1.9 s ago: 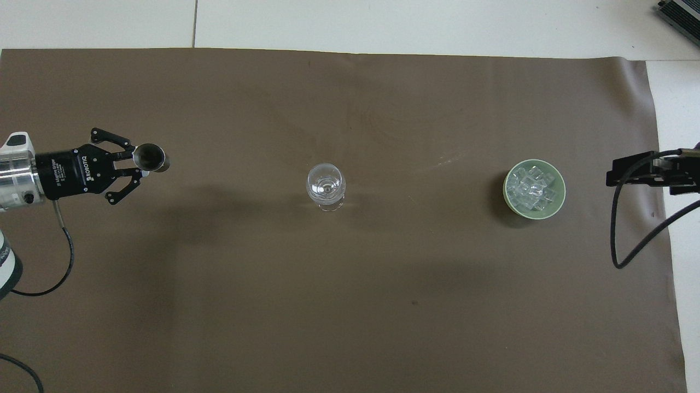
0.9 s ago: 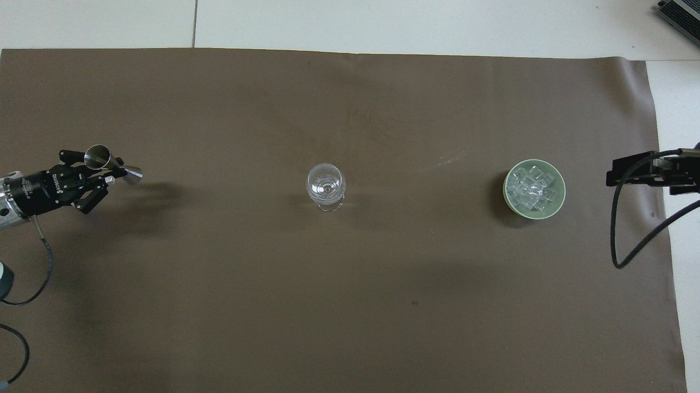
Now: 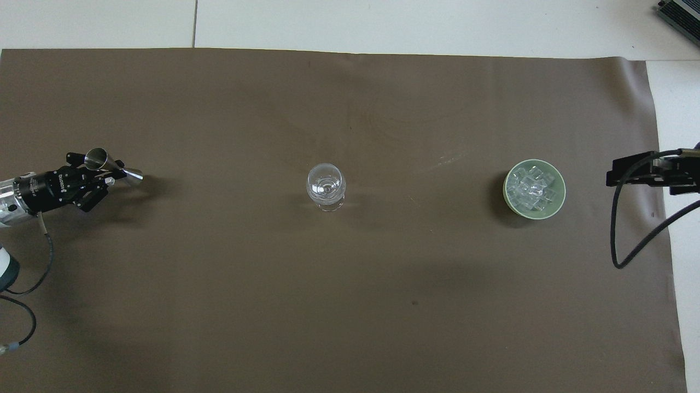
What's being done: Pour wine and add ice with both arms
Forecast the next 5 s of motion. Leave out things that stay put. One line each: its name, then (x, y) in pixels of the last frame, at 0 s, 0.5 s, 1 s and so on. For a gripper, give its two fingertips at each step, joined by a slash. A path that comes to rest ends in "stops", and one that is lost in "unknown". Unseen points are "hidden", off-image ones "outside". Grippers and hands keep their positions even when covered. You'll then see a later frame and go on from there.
steel jigger: (112, 166) (116, 171) (119, 174) (126, 176) (135, 178) (144, 178) (151, 178) stops
robot's left gripper: (121, 163)/(123, 171) (125, 169)/(127, 176) (128, 170)/(129, 178) (135, 174)/(137, 182) (144, 174)/(146, 182) (153, 174)/(155, 181) (159, 173)/(162, 181) (160, 173)/(162, 181) (158, 170)/(163, 188) (145, 163)/(154, 201) (127, 163)/(133, 203)
robot's right gripper: (671, 187)/(610, 179) (671, 187)/(610, 179) (671, 187)/(610, 179) (670, 188)/(609, 180) (650, 180)/(592, 175) (605, 169)/(555, 174) (572, 177)/(529, 184) (558, 179)/(518, 185) (560, 181)/(522, 187) (553, 184)/(524, 189) (548, 186)/(526, 189)

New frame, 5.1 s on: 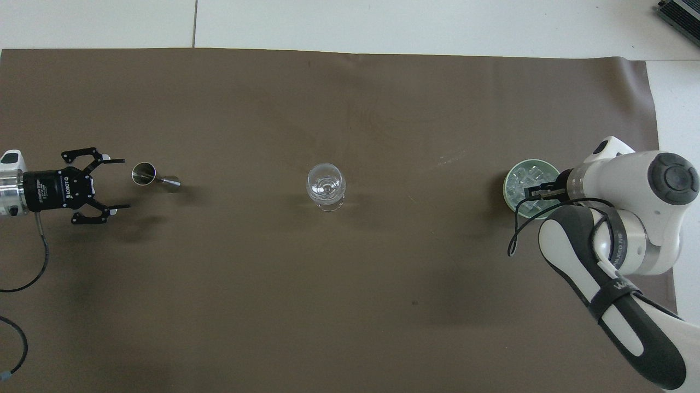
clear ice cube: hidden hidden hidden (545, 182) (535, 174) (516, 171) (386, 164) (355, 157) hidden hidden hidden
robot's left gripper: (124, 161)/(129, 202) (99, 150)/(93, 191) (92, 147)/(68, 178) (79, 139)/(37, 155) (82, 133)/(30, 138) (60, 179)/(3, 183) (24, 192)/outside (37, 188)/outside (35, 193)/outside stops
robot's right gripper: (548, 186)/(526, 189) (545, 185)/(529, 188) (543, 183)/(532, 185) (550, 177)/(539, 177) (542, 172)/(529, 170) (439, 171)/(427, 166) (359, 153)/(348, 147) (322, 166)/(311, 160) (321, 170)/(310, 164) (327, 173)/(304, 161) (349, 164)/(305, 141)

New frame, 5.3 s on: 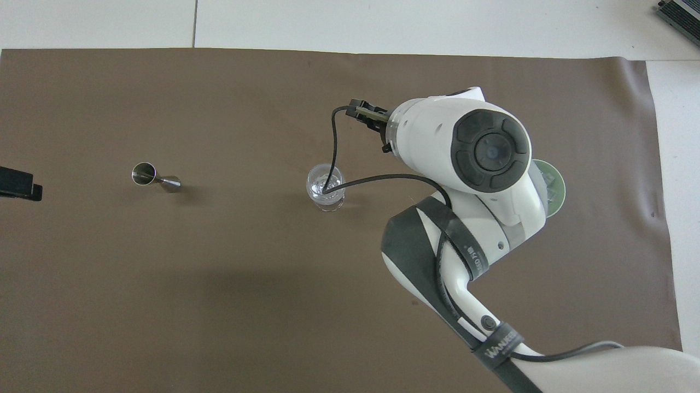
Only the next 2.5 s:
robot's right gripper: (400, 133)/(355, 112) (481, 117)/(434, 98) (568, 137)/(517, 120) (627, 164)/(571, 154) (639, 172)/(581, 164) (642, 192)/(584, 184)

